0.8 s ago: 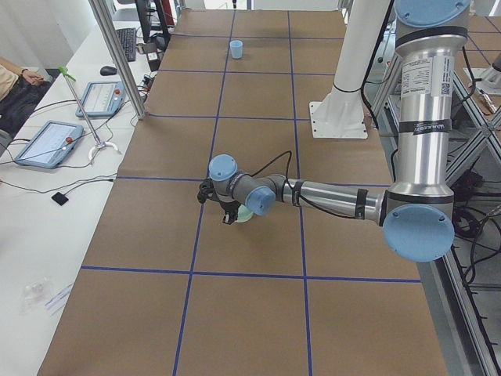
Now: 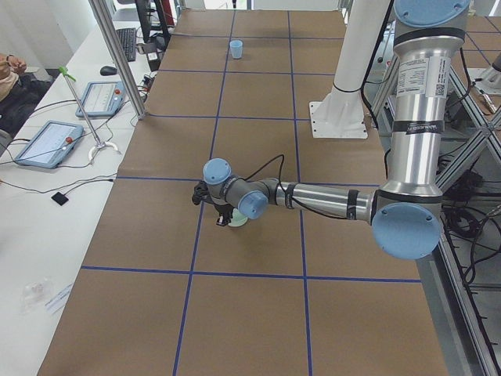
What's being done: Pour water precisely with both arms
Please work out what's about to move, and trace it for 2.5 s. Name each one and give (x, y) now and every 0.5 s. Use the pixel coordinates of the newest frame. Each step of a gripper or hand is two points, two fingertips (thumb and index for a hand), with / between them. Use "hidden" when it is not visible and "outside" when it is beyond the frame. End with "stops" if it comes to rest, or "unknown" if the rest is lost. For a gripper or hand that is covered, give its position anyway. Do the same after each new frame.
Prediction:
human hand on the left: (8, 62)/(8, 56) (11, 63)/(11, 54) outside outside outside (8, 54)/(10, 43)
robot's left gripper: (229, 222)/(230, 219) (219, 227)/(226, 208) (204, 234)/(213, 211) (195, 250)/(207, 224) (197, 259)/(208, 232) (196, 261)/(207, 233)

